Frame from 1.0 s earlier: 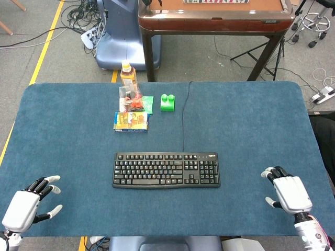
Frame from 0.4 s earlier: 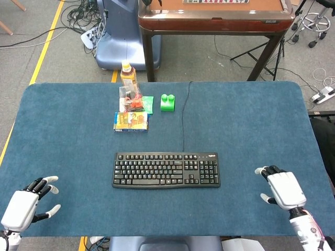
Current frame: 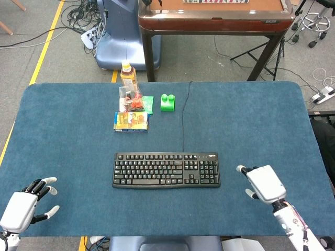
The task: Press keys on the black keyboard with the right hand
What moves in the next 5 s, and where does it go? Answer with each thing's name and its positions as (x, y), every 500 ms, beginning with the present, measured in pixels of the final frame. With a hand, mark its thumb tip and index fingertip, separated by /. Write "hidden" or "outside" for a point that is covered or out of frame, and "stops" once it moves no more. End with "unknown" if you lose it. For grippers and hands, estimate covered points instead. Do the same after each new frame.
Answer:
left five-fingered robot hand: (59, 207)/(56, 193) (55, 207)/(52, 194) (55, 208)/(53, 195) (55, 208)/(52, 195) (54, 207)/(51, 195) (52, 207)/(49, 195) (51, 207)/(48, 195) (51, 207)/(48, 195) (52, 207)/(49, 195) (53, 207)/(50, 193) (54, 204)/(52, 189)
right five-fingered robot hand: (247, 190)/(238, 169) (220, 179)/(208, 166) (197, 176)/(186, 165) (184, 173)/(174, 162) (175, 172)/(165, 161) (172, 172)/(162, 162) (173, 172)/(163, 162) (177, 172)/(167, 161) (198, 169)/(188, 157) (238, 181)/(229, 165) (263, 192)/(255, 175)

